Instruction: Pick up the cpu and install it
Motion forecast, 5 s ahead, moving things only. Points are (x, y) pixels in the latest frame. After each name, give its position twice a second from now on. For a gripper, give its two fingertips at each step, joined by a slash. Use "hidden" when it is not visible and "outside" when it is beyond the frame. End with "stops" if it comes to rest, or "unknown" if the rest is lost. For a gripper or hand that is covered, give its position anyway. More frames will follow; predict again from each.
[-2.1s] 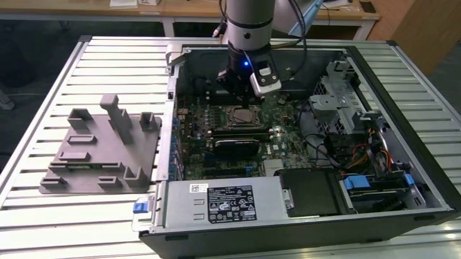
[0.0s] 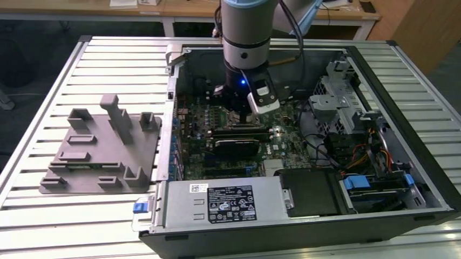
gripper: (242, 123)/(242, 123) (242, 123)/(242, 123) (240, 123)/(240, 123) (238, 124)/(237, 124) (236, 126)/(236, 126) (234, 127)/(234, 127) (232, 127)/(232, 127) (231, 128)/(231, 128) (230, 128)/(230, 128) stops

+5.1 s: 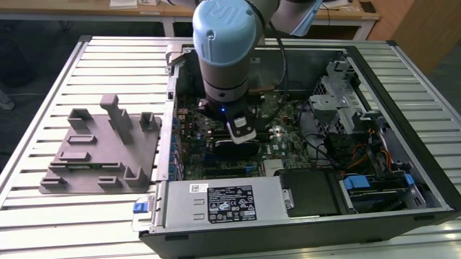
gripper: (227, 127)/(227, 127) (227, 127)/(227, 127) (227, 127)/(226, 127) (226, 128)/(226, 128) (226, 127)/(226, 127) (226, 124)/(226, 124) (227, 124)/(227, 124) (231, 125)/(231, 125) (236, 125)/(235, 125) stops

